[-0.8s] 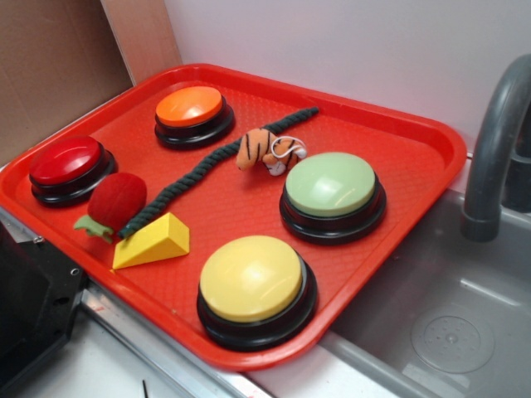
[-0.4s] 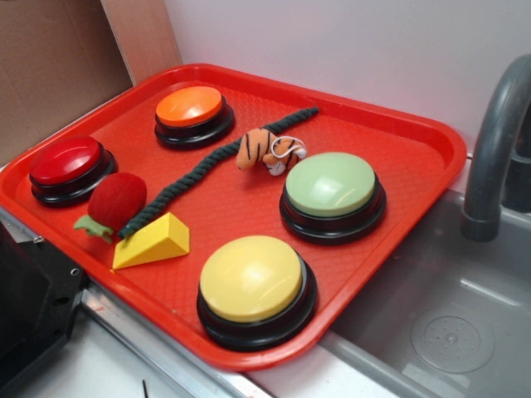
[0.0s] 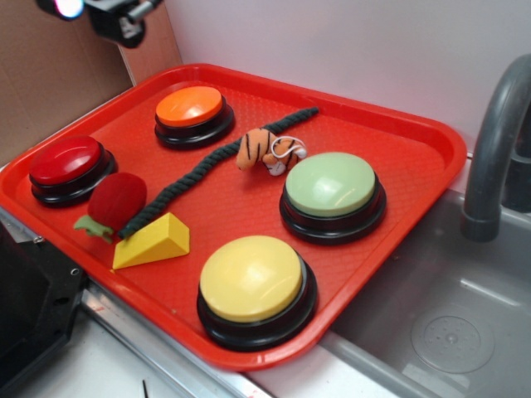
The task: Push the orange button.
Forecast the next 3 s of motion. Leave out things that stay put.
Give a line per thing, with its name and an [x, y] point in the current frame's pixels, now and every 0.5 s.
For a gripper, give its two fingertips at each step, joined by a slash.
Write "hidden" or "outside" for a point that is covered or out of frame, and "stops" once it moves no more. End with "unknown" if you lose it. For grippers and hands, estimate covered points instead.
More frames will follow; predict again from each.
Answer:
robot's right gripper: [77, 18]/[127, 37] [131, 69]/[171, 81] [151, 93]/[190, 108] [158, 102]/[195, 117] [157, 108]/[195, 123] [145, 85]/[185, 101] [115, 63]/[160, 78]

